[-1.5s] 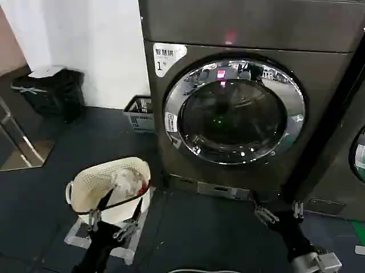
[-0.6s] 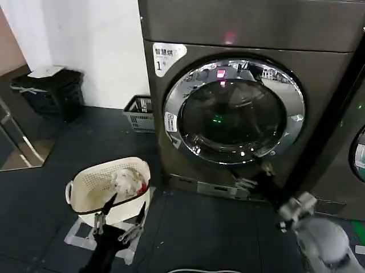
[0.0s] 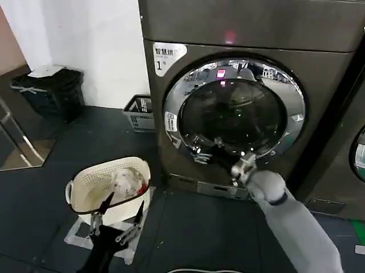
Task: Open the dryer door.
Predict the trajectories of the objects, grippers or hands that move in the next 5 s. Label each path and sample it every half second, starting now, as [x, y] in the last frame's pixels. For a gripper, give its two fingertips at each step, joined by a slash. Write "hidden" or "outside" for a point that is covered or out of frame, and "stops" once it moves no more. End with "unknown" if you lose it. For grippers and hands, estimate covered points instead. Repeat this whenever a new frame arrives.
round chrome-rimmed dryer door: [234, 111] [234, 112] [234, 113] [233, 117] [234, 126] [236, 137] [243, 146] [248, 151] [271, 160] [299, 170] [323, 178]
robot's left gripper: [115, 197]/[143, 205] [116, 198]/[143, 205] [111, 197]/[139, 203] [105, 192]/[131, 196] [91, 173]/[115, 177] [97, 157]/[116, 161] [133, 159]/[148, 168] [169, 166]/[183, 176] [206, 173]/[218, 189] [229, 186]/[240, 207] [262, 186]/[275, 208]
robot's right gripper: [190, 135]/[204, 123] [175, 133]/[189, 121] [168, 132]/[181, 119] [170, 152]/[180, 136] [183, 180]/[187, 158] [201, 209]/[199, 182] [224, 230]/[218, 200] [268, 204]/[266, 178] [347, 165]/[363, 147] outside outside

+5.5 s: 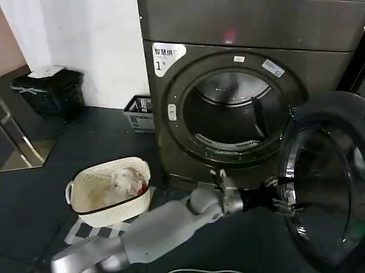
round chrome-rimmed dryer door: [330, 179] [344, 177] [355, 175] stops
robot's left gripper: [297, 181]/[313, 202] [317, 177]/[335, 199] [304, 162]/[322, 181] [309, 158]/[328, 178] [298, 150]/[319, 170] [240, 149]/[257, 168] [181, 166]/[194, 186] [132, 177]/[142, 197] [97, 184]/[106, 204] [84, 181]/[93, 200] [80, 181]/[88, 200]

